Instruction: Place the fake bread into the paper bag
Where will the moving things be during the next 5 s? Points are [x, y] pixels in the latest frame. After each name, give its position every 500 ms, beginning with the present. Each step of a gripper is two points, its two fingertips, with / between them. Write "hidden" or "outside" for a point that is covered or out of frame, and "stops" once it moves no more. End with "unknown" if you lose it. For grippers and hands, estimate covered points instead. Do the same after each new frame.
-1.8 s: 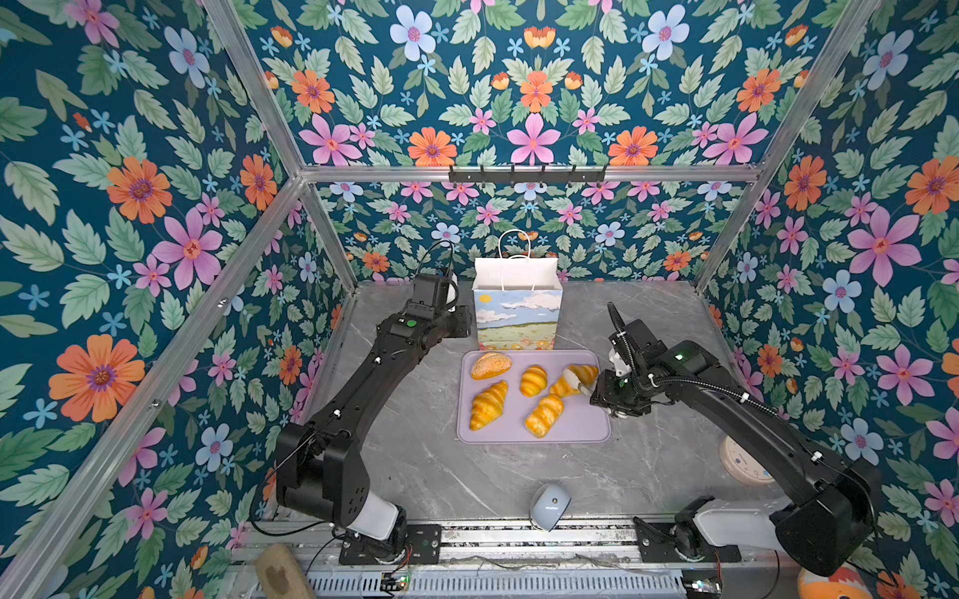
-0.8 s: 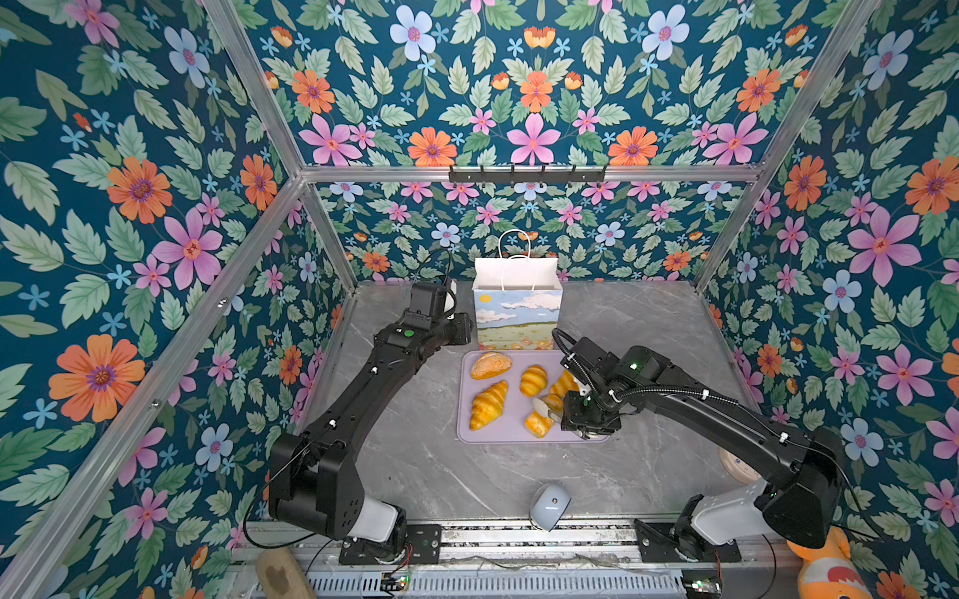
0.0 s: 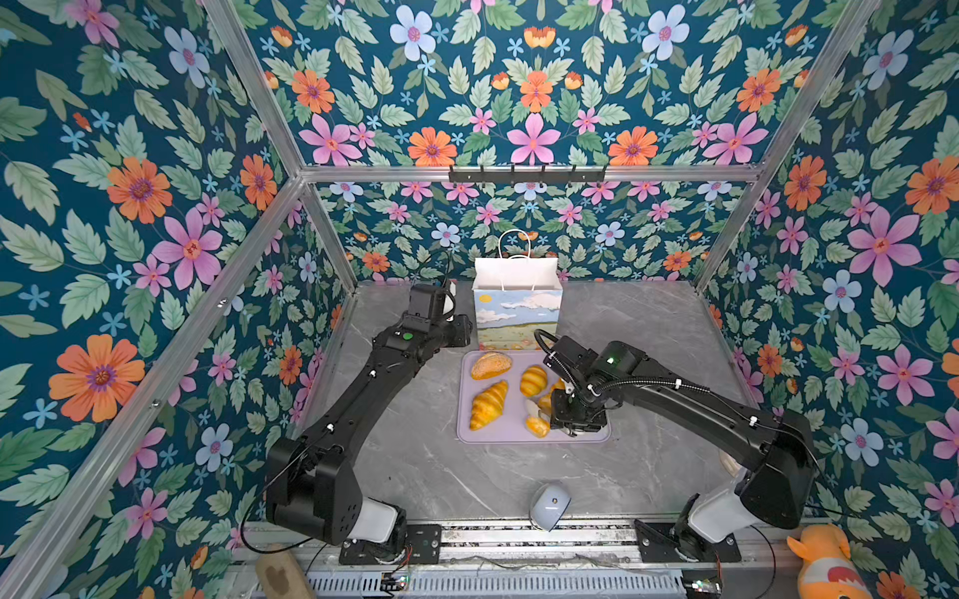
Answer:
braided bread roll: [544, 415] [544, 416] [546, 417] [552, 417] [554, 416] [553, 416] [554, 416] [554, 407] [562, 382] [584, 338] [580, 292]
right gripper: [526, 404]/[548, 397] [530, 404]/[557, 400] [535, 405]/[562, 402] [541, 404]/[565, 402] [540, 402]/[566, 400] [538, 404]/[566, 401] [541, 409]/[566, 406] [544, 403]/[564, 399] [550, 379]/[569, 374] [571, 336]/[588, 328] [568, 289]/[584, 281]

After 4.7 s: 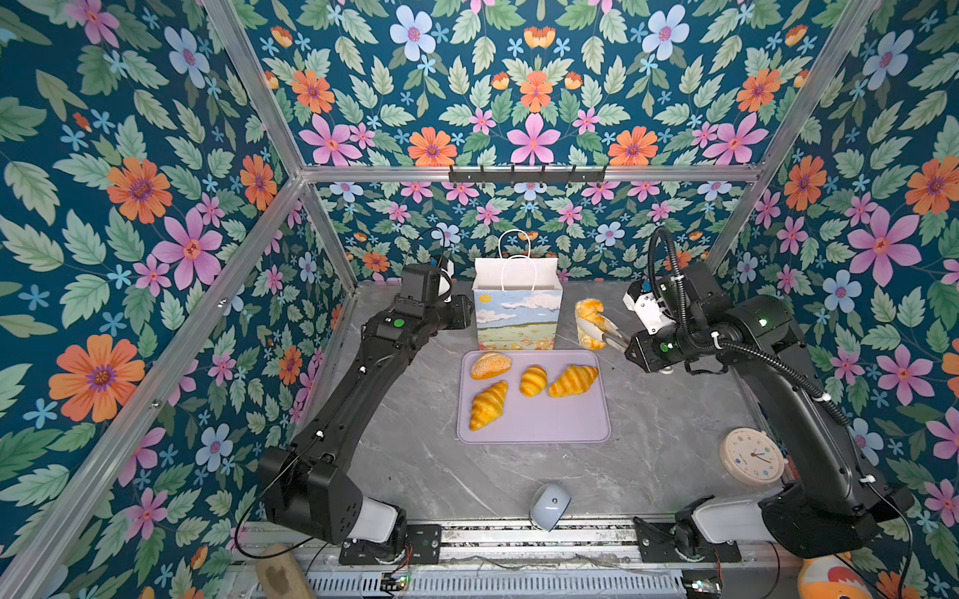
braided bread roll: [590, 323] [575, 276] [553, 249] [539, 261] [534, 268] [530, 266] [529, 265] [521, 271] [515, 276] [515, 279] hidden
right gripper: [577, 320]/[595, 313] [563, 273]/[578, 265] [541, 247]/[556, 240] [525, 263]/[542, 255] [521, 269]/[537, 262] [517, 268]/[533, 260] [515, 267]/[532, 259] [509, 275]/[526, 265] [504, 281]/[523, 269] stops

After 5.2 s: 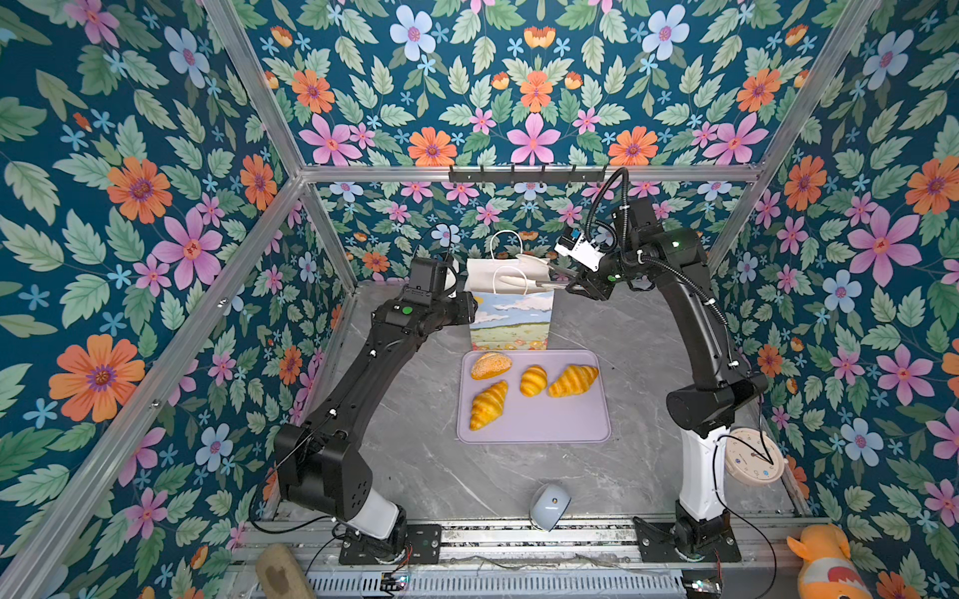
left gripper: [485, 310]/[485, 302] [484, 313]/[484, 305] [482, 323]/[482, 315] [482, 330]/[482, 322] stops
right gripper: [494, 279]/[520, 259] [518, 264]/[538, 250] [551, 289]/[574, 286] [564, 332]/[587, 337] [554, 360]/[578, 365] [538, 373]/[562, 376] [524, 368]/[545, 368] [519, 373]/[542, 370] stops

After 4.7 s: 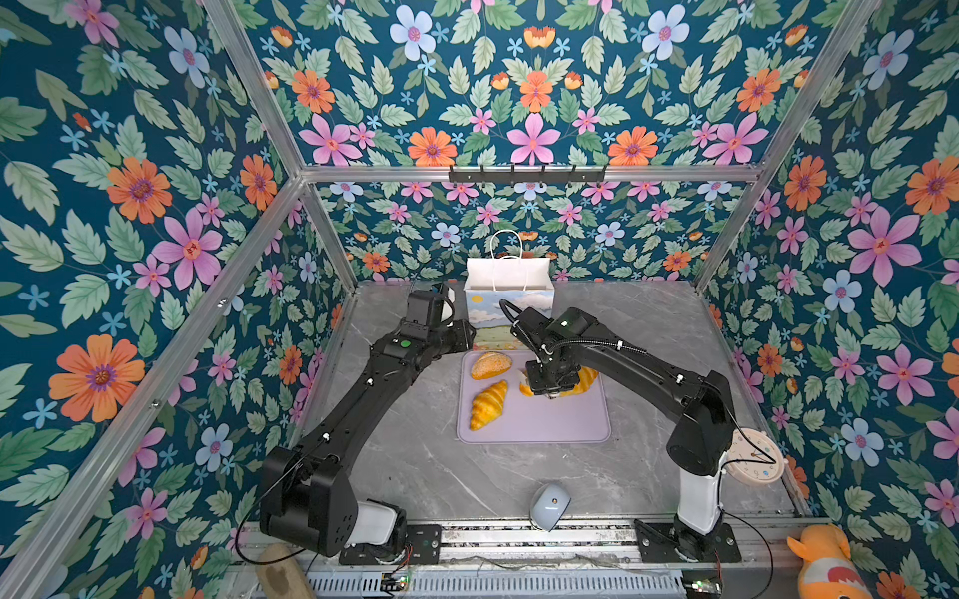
small croissant: [533, 380] [532, 380] [532, 377] [530, 366] [545, 358] [572, 343] [590, 315] [573, 269] [544, 248] [533, 255] [526, 262]
left gripper: [484, 337]/[484, 329] [484, 337]/[484, 330] [484, 338]/[484, 330] [484, 336]/[484, 328] [485, 330]/[485, 323] [485, 327]/[485, 320] [485, 325]/[485, 318] [485, 323]/[485, 315] stops
right gripper: [520, 376]/[545, 374] [520, 374]/[542, 373] [521, 372]/[540, 369] [517, 363]/[538, 359] [532, 356]/[552, 352] [558, 341]/[578, 336] [576, 312]/[596, 307] [560, 267]/[578, 260] [532, 245]/[550, 241] [521, 254]/[539, 247] [512, 261]/[530, 255]

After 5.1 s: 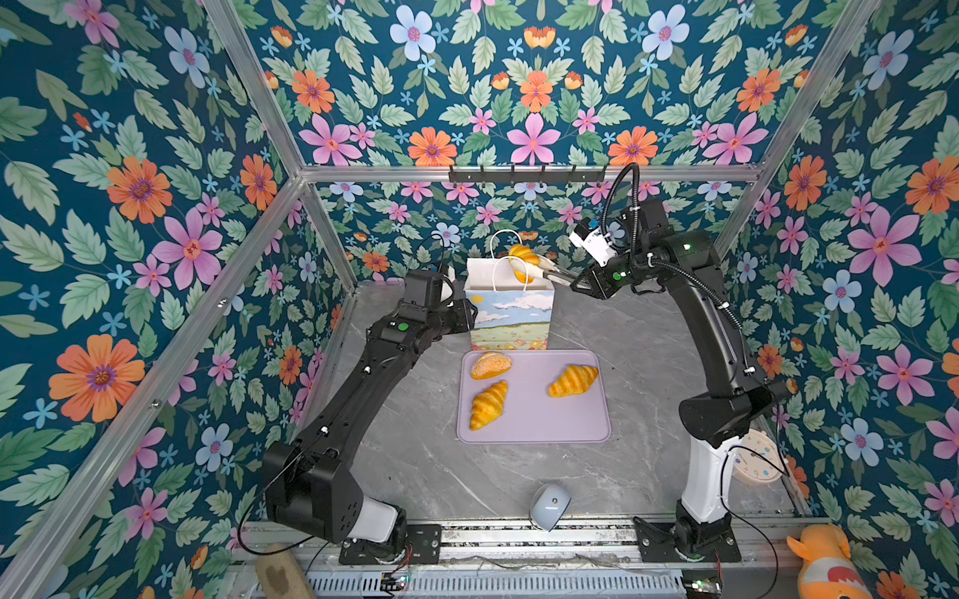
right gripper: [511, 262]/[529, 256] [508, 266]/[526, 259] [505, 270]/[524, 263] [501, 274]/[520, 267] [498, 279]/[520, 268] [493, 279]/[521, 264] [517, 264]/[548, 250] [548, 294]/[579, 293] [567, 346]/[593, 350] [567, 369]/[585, 370] [558, 373]/[576, 369]

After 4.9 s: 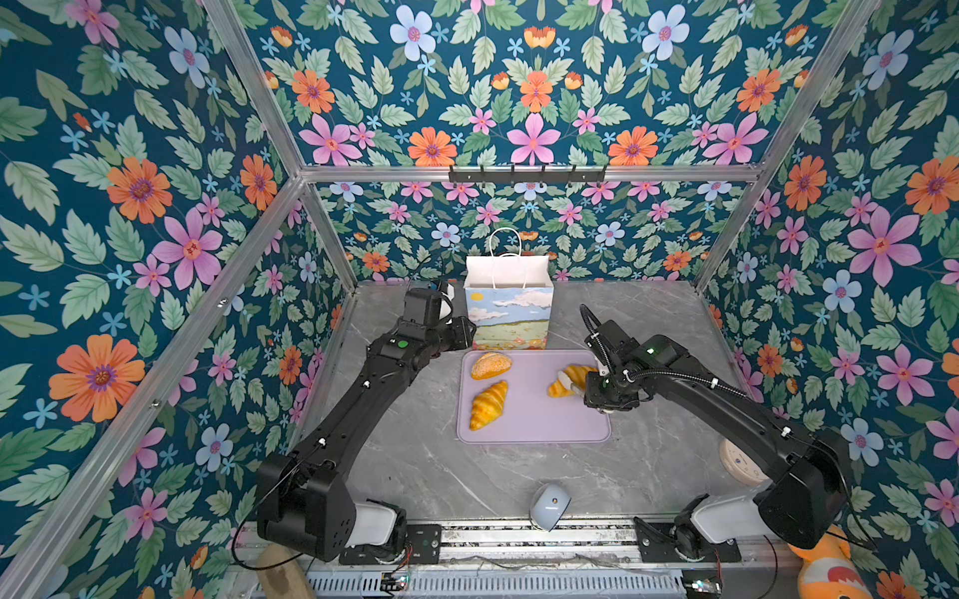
large croissant: [572, 380] [572, 380] [572, 379] [568, 384] [563, 393] [561, 401] [560, 403] [560, 403] [560, 400] [567, 380] [575, 356]
right gripper: [559, 373]/[577, 370] [556, 373]/[575, 368] [556, 373]/[576, 367] [553, 380]/[573, 374] [546, 392]/[567, 386] [539, 394]/[561, 389] [543, 388]/[566, 387] [545, 393]/[569, 392] [549, 393]/[569, 392] [555, 373]/[575, 372] [562, 350]/[582, 347]

